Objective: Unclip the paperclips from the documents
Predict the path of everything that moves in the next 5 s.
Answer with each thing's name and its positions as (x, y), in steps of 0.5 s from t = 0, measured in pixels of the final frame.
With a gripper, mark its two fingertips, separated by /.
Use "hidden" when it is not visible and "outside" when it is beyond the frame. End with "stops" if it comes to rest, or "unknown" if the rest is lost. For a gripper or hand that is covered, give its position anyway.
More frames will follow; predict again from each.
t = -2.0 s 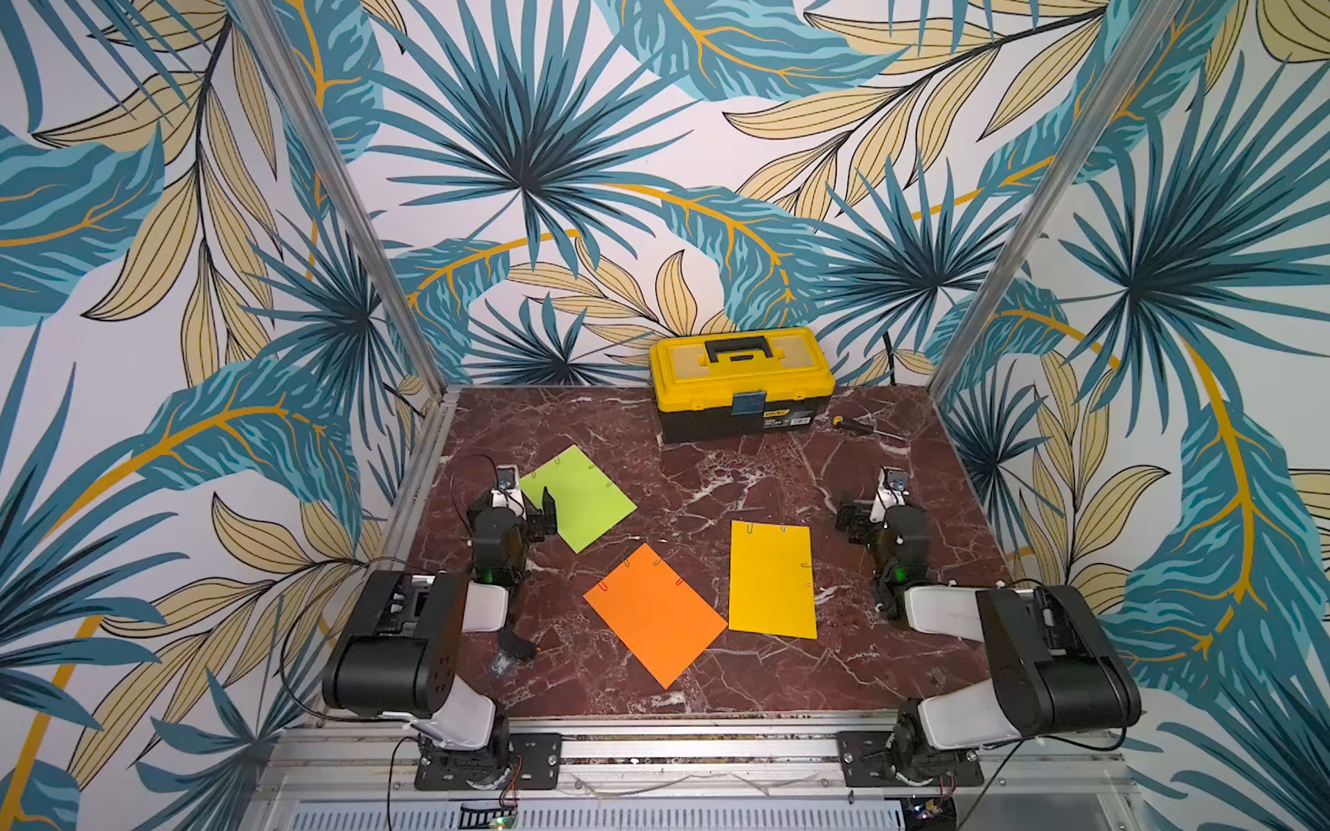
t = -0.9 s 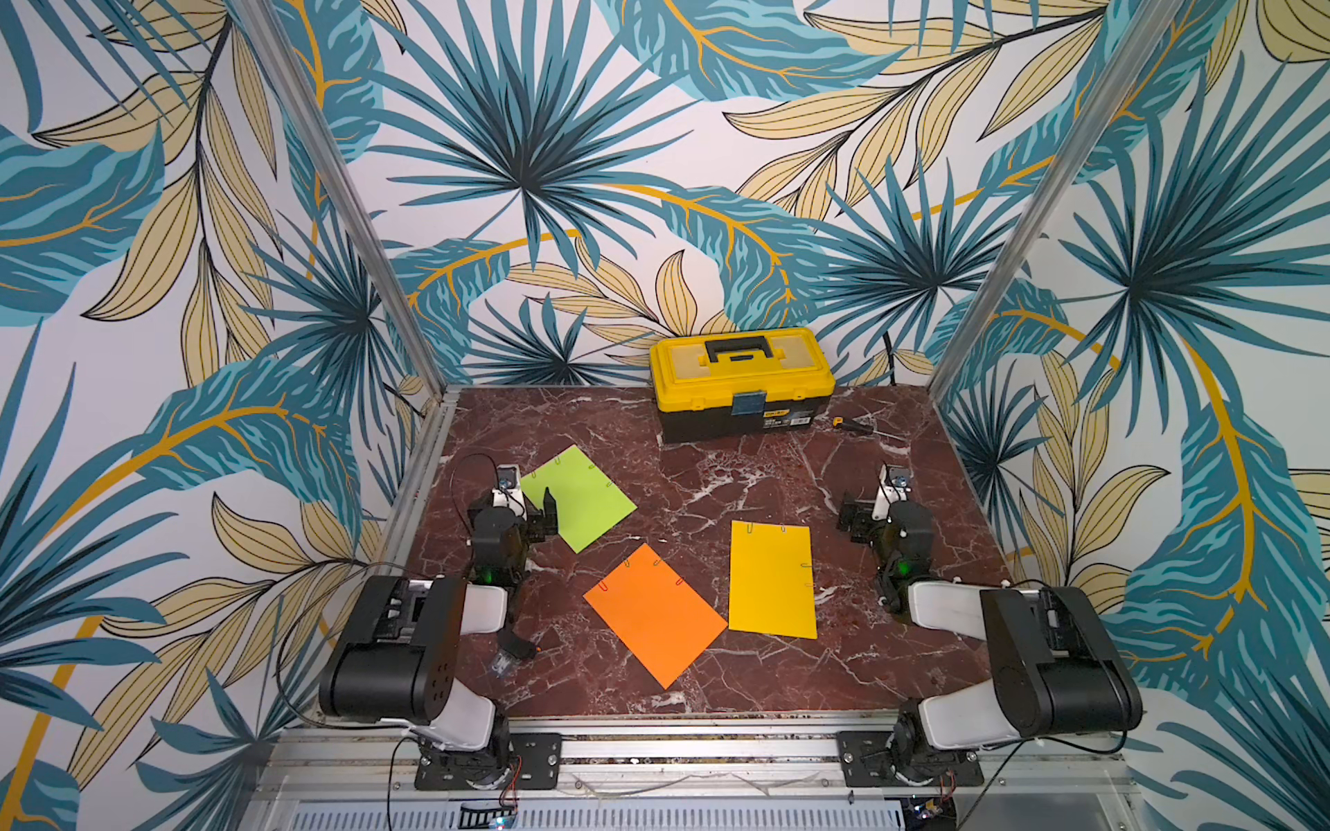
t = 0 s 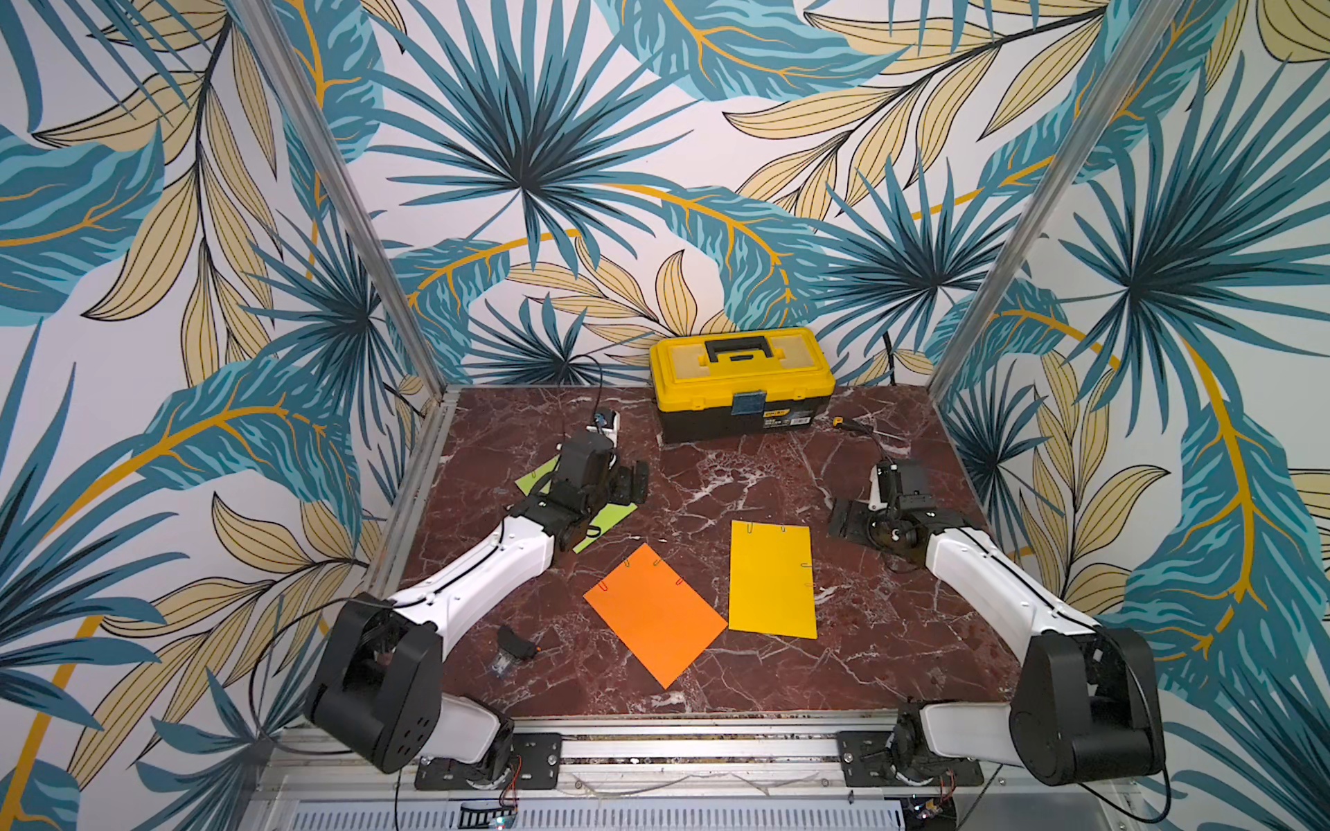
yellow paper sheet: (771, 578) (771, 578) (771, 578) (756, 579) (751, 580) stops
small paperclip: (750, 530) (750, 530) (750, 530) (732, 531) (726, 532) stops
small paperclip: (784, 530) (784, 530) (784, 530) (765, 530) (759, 530) (752, 530) stops
left gripper: (617, 463)/(642, 461) (688, 486)/(696, 505) (715, 517)/(717, 538) (721, 530)/(724, 553) (729, 538)/(733, 563) (728, 536)/(732, 561) (723, 528)/(725, 552) stops
right gripper: (831, 519)/(842, 499) (804, 534)/(817, 513) (773, 551)/(785, 524) (758, 551)/(771, 524) (756, 564)/(770, 537) (755, 558)/(768, 531) (754, 546)/(765, 519) (751, 541)/(762, 515) (750, 540)/(760, 515) (744, 540)/(757, 515) (738, 542)/(753, 517)

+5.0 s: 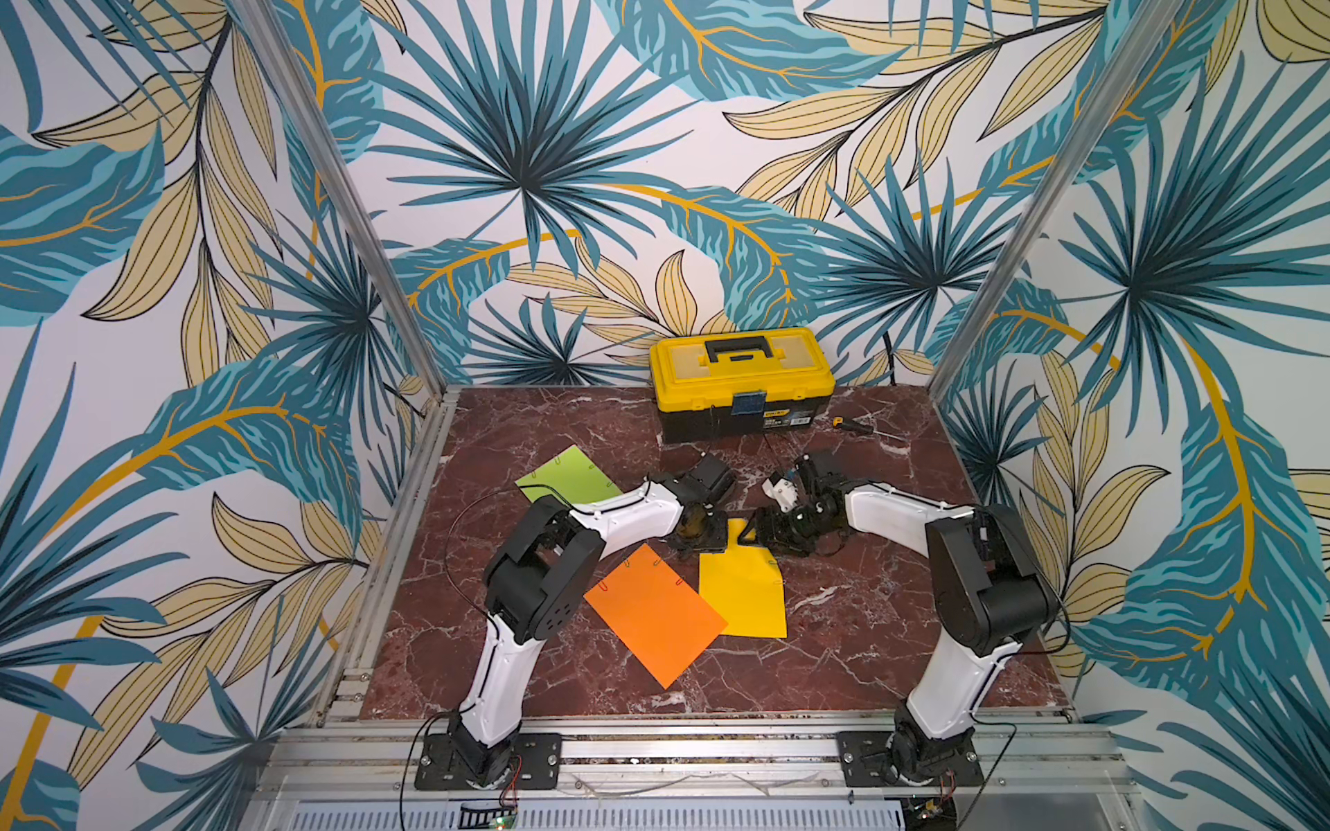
yellow paper sheet: (742, 578) (740, 578) (740, 578) (736, 577) (732, 570) (729, 558) (729, 551) (729, 544) (729, 537) (724, 530) (712, 527)
small paperclip: (719, 526) (719, 526) (719, 526) (719, 525) (721, 515) (723, 500) (721, 493) (720, 486) (717, 479) stops
small paperclip: (750, 524) (750, 524) (750, 524) (750, 524) (749, 516) (747, 502) (745, 496) (743, 490) stops
left gripper: (725, 528)/(723, 551) (725, 528)/(723, 551) (725, 528)/(723, 551) (723, 527)/(721, 550) (715, 516)/(716, 537) (710, 501)/(712, 518) (713, 501)/(715, 514) (717, 501)/(717, 509) (717, 498)/(717, 504) (712, 496)/(712, 500) (706, 500)/(706, 504)
right gripper: (738, 542)/(752, 517) (736, 542)/(750, 519) (736, 544)/(746, 526) (741, 544)/(744, 539) (742, 538)/(744, 534) (741, 528)/(743, 524) (740, 523)/(741, 519) (739, 518)/(739, 514) (740, 513)/(740, 509) (748, 503)/(747, 497) (757, 488)/(755, 478)

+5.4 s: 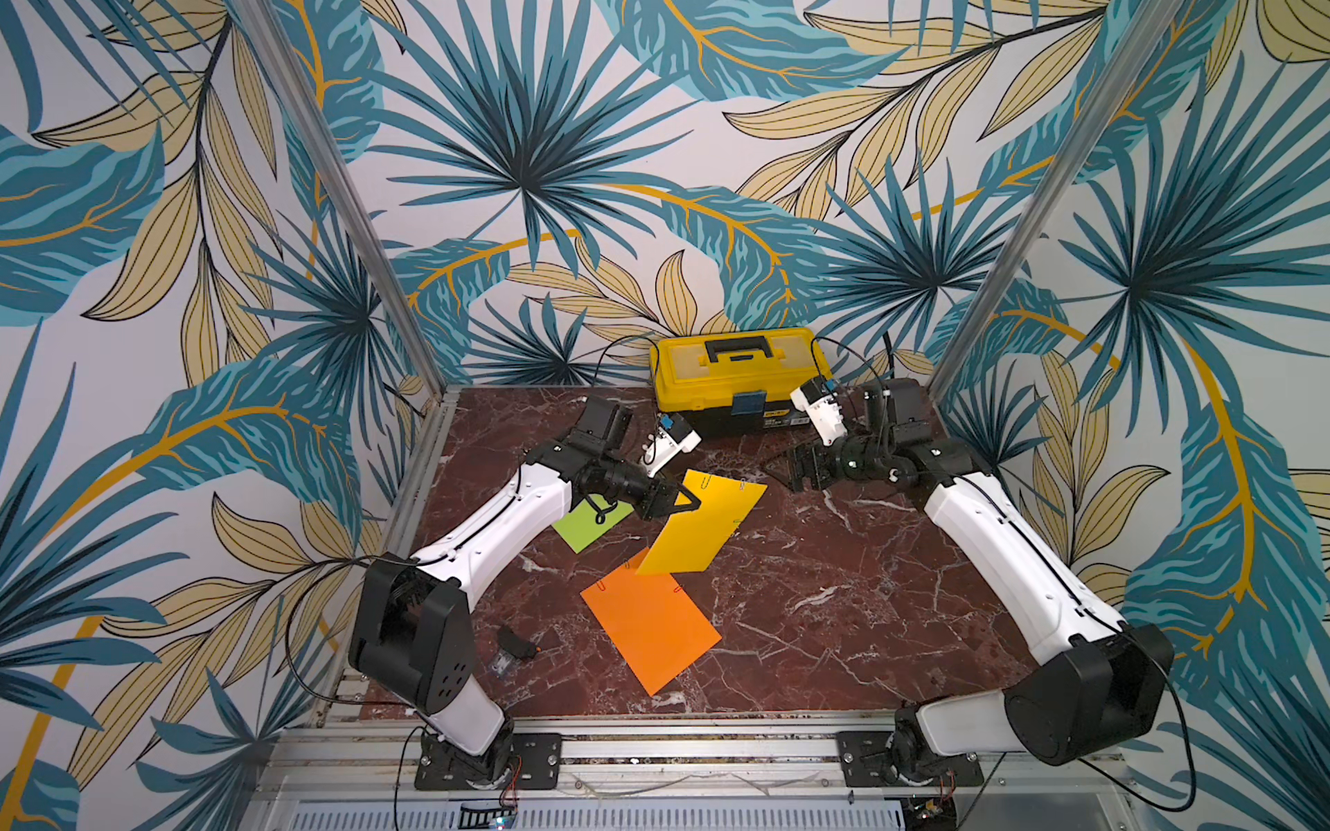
yellow paper sheet: (702, 524) (700, 533) (698, 543) (696, 550) (695, 549) (694, 548) (692, 548) (692, 550) (692, 554) (694, 546) (699, 537)
small paperclip: (705, 480) (705, 487) (705, 495) (705, 501) (705, 502) (705, 503) (705, 503) (703, 501) (716, 487) (763, 483) (813, 488)
small paperclip: (738, 486) (738, 495) (738, 504) (738, 511) (738, 512) (738, 513) (738, 513) (736, 515) (736, 517) (739, 509) (743, 499)
left gripper: (700, 503)/(700, 507) (700, 510)/(699, 514) (699, 518)/(697, 522) (698, 524)/(696, 528) (698, 525)/(696, 529) (697, 527)/(695, 531) (696, 528)/(694, 532) (695, 529)/(692, 534) (694, 530)/(692, 534) (696, 523)/(694, 527) (700, 513)/(698, 517)
right gripper: (765, 476)/(761, 463) (745, 487)/(743, 474) (726, 498)/(725, 484) (710, 506)/(710, 493) (707, 504)/(707, 495) (705, 503)/(705, 498) (705, 503)/(705, 499) (703, 501)/(703, 497) (716, 487)/(716, 483) (763, 483)/(763, 479) (813, 488)/(813, 483)

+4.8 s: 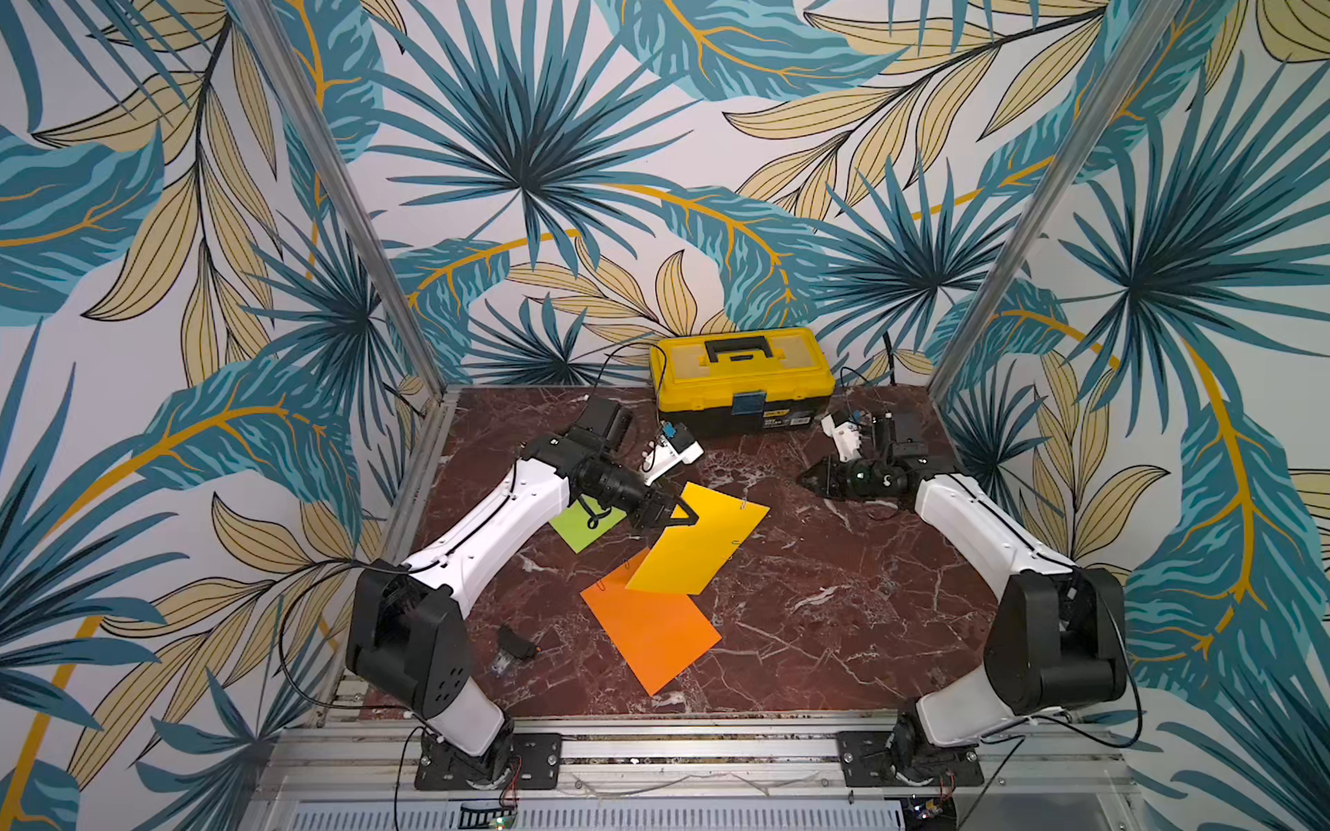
yellow paper sheet: (696, 540) (703, 531) (706, 522) (706, 518) stops
small paperclip: (796, 482) (828, 496) (839, 508) (839, 515) stops
small paperclip: (742, 503) (744, 491) (742, 479) (738, 472) (740, 467) (736, 457) (737, 453) (738, 453) (733, 448) (727, 452) (723, 457)
left gripper: (698, 517)/(696, 521) (702, 507)/(700, 511) (703, 499)/(702, 503) (700, 495)/(700, 499) (701, 491)/(701, 495) (696, 482)/(696, 486) stops
right gripper: (796, 482)/(796, 478) (828, 496)/(828, 492) (839, 508)/(839, 503) (839, 515)/(839, 506) (841, 511)/(839, 500) (795, 493)/(791, 481) (758, 485)/(754, 475) (741, 481)/(740, 475) (738, 478)/(738, 474) (735, 482)/(735, 478) (731, 488)/(731, 482)

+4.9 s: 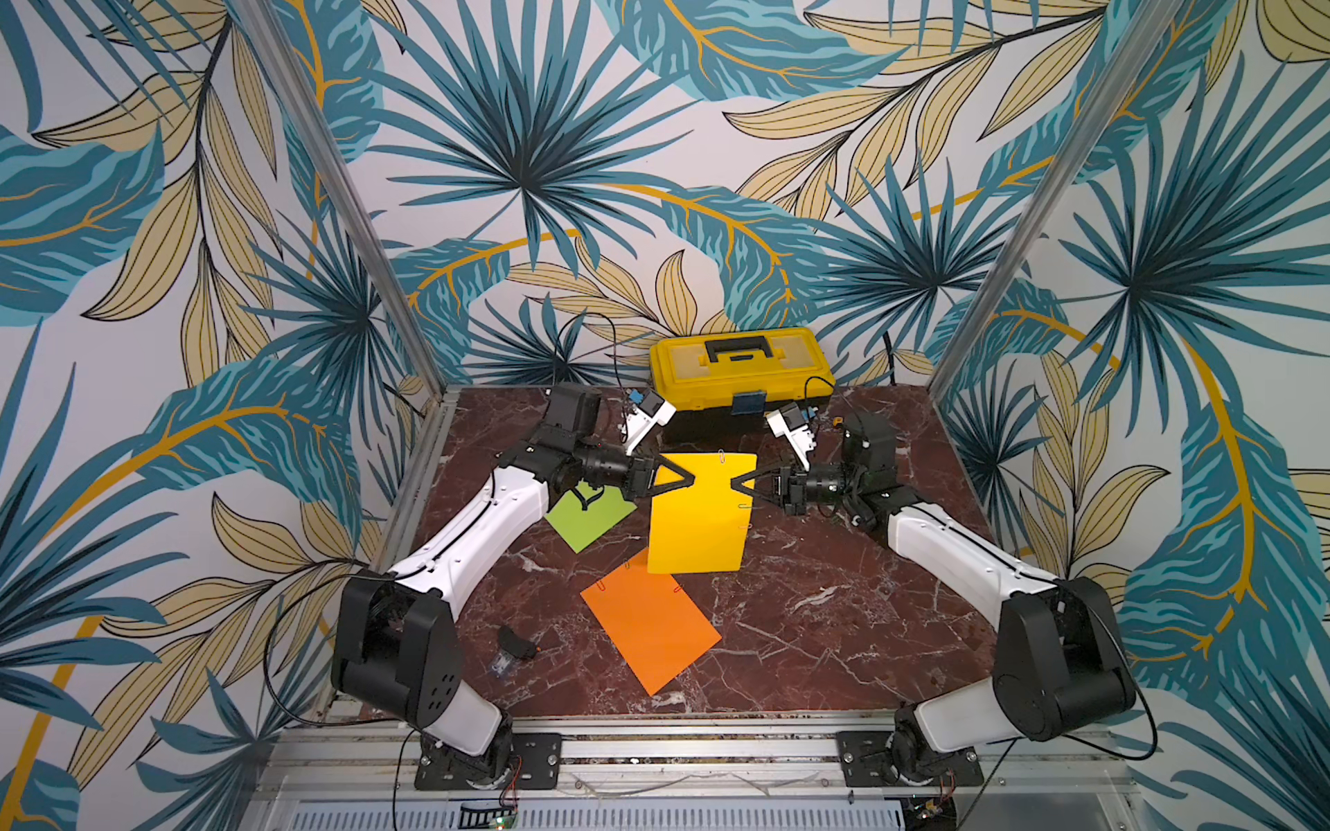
yellow paper sheet: (702, 511) (696, 511) (690, 534) (684, 548) stops
small paperclip: (723, 457) (721, 457) (727, 492) (725, 509) stops
left gripper: (694, 478)/(694, 482) (694, 478)/(694, 482) (696, 507)/(694, 511) (696, 521)/(694, 526) stops

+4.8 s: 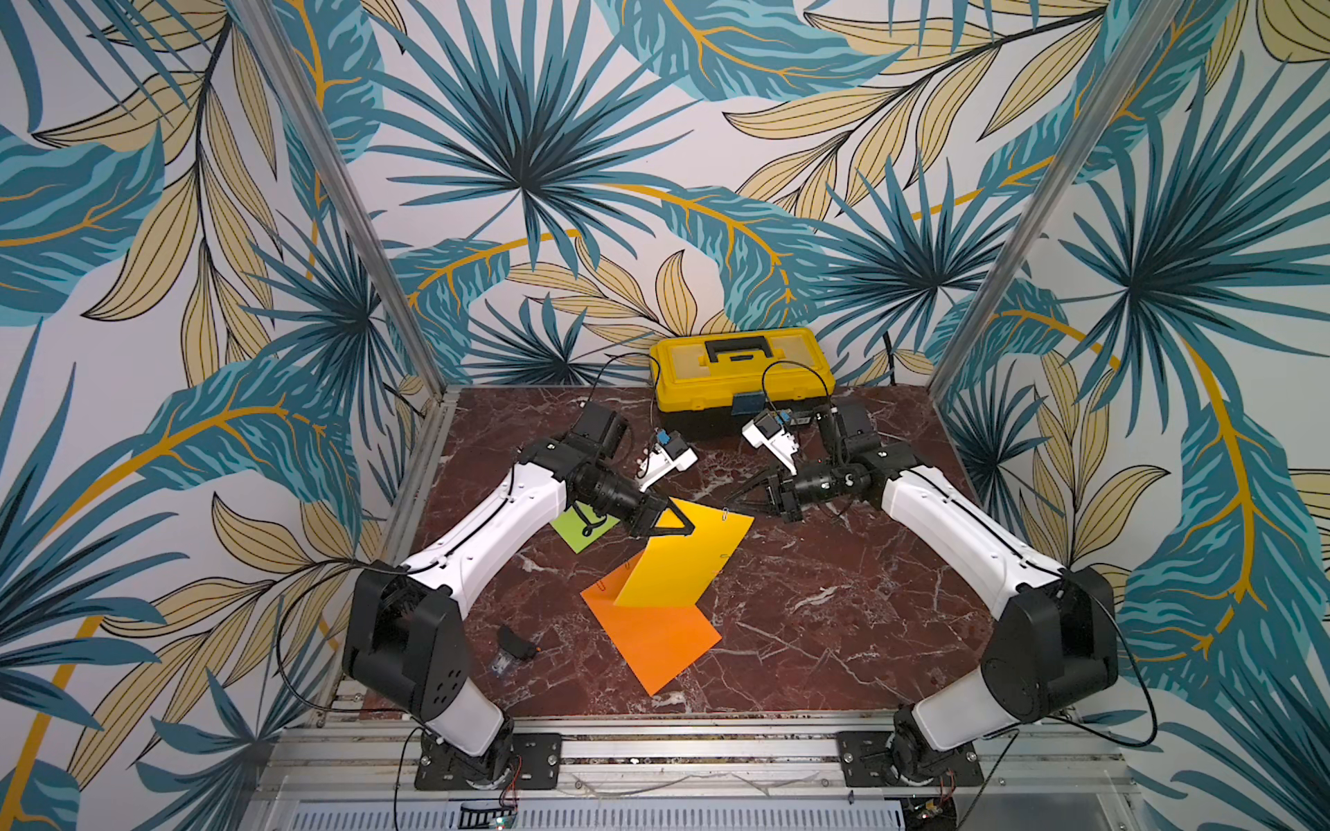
yellow paper sheet: (684, 555) (684, 555) (685, 555) (685, 555) (686, 555) (686, 555) (687, 547) (689, 539) (693, 532) (696, 528) (698, 513)
small paperclip: (725, 513) (725, 513) (725, 512) (725, 511) (727, 503) (731, 491) (787, 494) (841, 514) (846, 532) stops
left gripper: (694, 528)/(692, 532) (694, 528)/(692, 532) (694, 528)/(692, 532) (694, 528)/(692, 532) (694, 528)/(692, 532) (694, 528)/(692, 532) (696, 521)/(694, 525) (699, 512)/(697, 516) (703, 507)/(701, 511) (704, 501)/(702, 505) (700, 484)/(700, 488)
right gripper: (725, 509)/(727, 497) (725, 511)/(725, 497) (725, 511)/(725, 501) (725, 511)/(725, 505) (727, 503)/(727, 499) (731, 491)/(731, 487) (787, 494)/(787, 490) (841, 514)/(841, 510) (847, 532)/(846, 526) (852, 538)/(846, 526) (792, 501)/(785, 484)

